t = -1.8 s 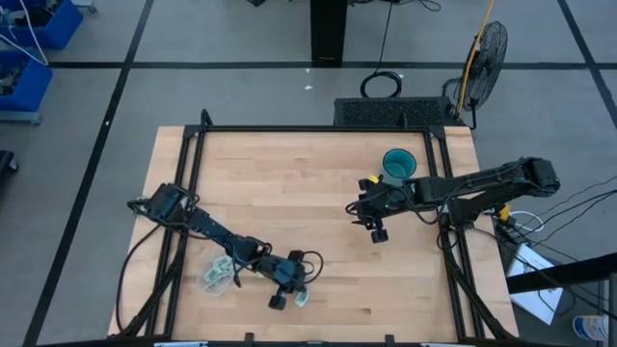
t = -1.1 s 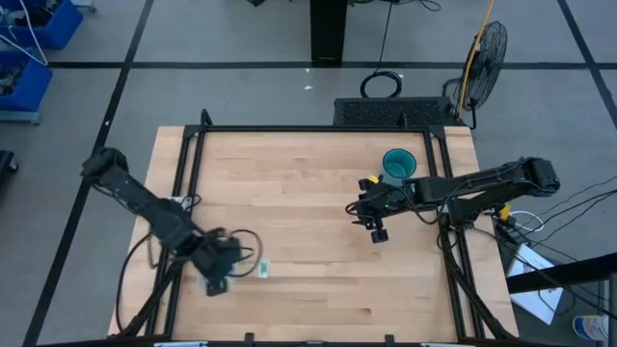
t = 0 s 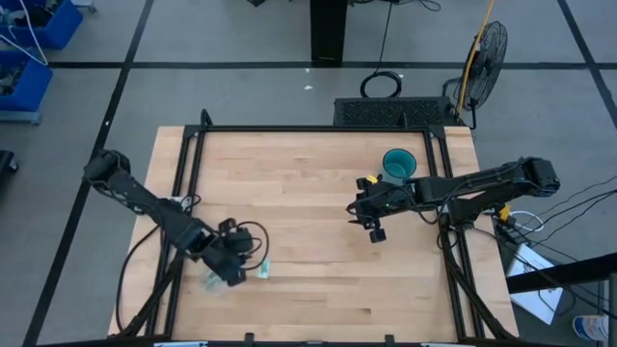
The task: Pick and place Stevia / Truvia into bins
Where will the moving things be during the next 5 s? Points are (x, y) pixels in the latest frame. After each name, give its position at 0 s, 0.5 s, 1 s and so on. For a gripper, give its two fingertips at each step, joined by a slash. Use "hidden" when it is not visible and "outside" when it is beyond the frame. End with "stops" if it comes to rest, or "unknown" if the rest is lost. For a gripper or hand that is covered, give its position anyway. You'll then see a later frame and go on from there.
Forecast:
green sweetener packet: (263, 268) (263, 268) (263, 268) (263, 268) (263, 268) (263, 268) (263, 268) (261, 267) (244, 267) (228, 267) hidden
robot's left gripper: (249, 252)/(250, 258) (262, 264)/(262, 270) (264, 264)/(264, 269) (266, 257)/(266, 262) (264, 256)/(264, 267) (262, 258)/(262, 269) (263, 260)/(263, 262) (262, 260)/(262, 260) (219, 268)/(219, 268) (216, 259)/(219, 266) (230, 248)/(233, 258)

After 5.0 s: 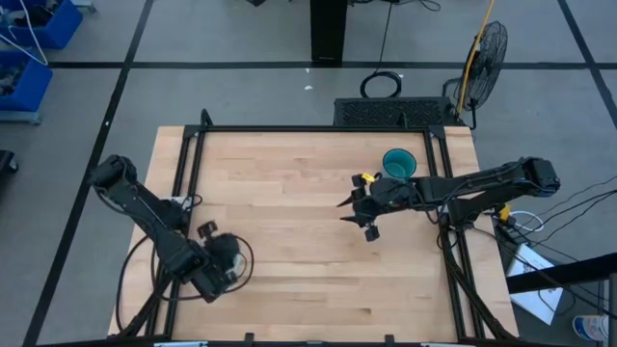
robot's left gripper: (230, 248)/(233, 258) (220, 194)/(226, 202) (251, 217)/(252, 226) (244, 197)/(245, 206) (244, 199)/(244, 208) (236, 190)/(235, 200) (240, 190)/(240, 199) (238, 184)/(239, 193) stops
robot's right gripper: (340, 218)/(338, 207) (363, 201)/(363, 189) (374, 206)/(373, 195) (395, 199)/(395, 188) (396, 210)/(394, 200) (400, 201)/(398, 190) (394, 202)/(393, 192) (394, 205)/(392, 195) (388, 208)/(387, 199) stops

